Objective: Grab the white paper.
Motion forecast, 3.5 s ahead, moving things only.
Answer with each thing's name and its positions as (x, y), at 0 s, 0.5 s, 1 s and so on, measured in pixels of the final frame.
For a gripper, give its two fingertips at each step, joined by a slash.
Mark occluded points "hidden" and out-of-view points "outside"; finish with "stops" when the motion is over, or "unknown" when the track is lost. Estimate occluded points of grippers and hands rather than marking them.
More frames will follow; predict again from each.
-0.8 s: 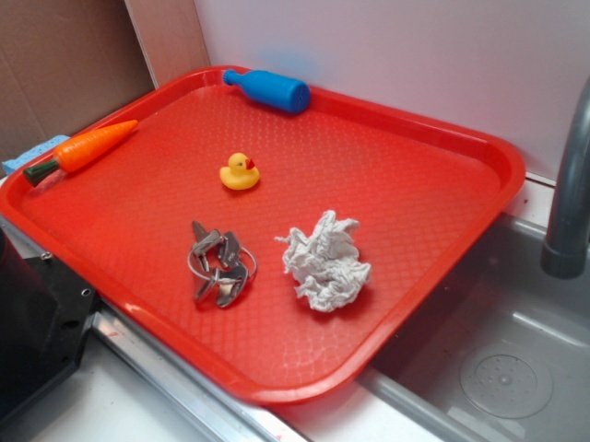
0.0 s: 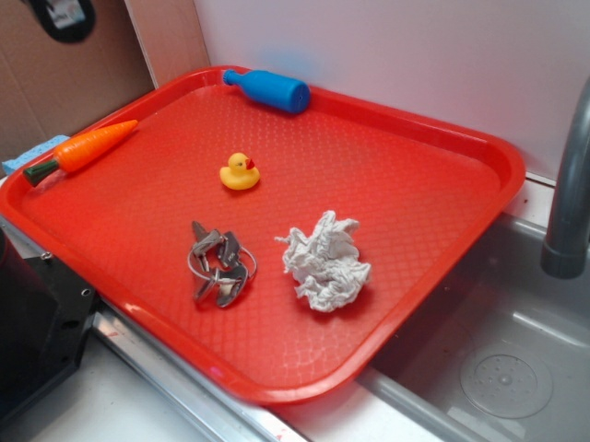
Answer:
crumpled white paper: (325, 262) (325, 262) (325, 262) (325, 262) (330, 266) (332, 271) (290, 246) (247, 172)
robot's right gripper: (53, 7)/(83, 29) (190, 51)/(179, 104) (289, 117)/(279, 179) (345, 209)/(339, 276) (359, 254)/(352, 318) (355, 261)/(354, 303) (316, 239)/(318, 262) (257, 139)/(268, 151)

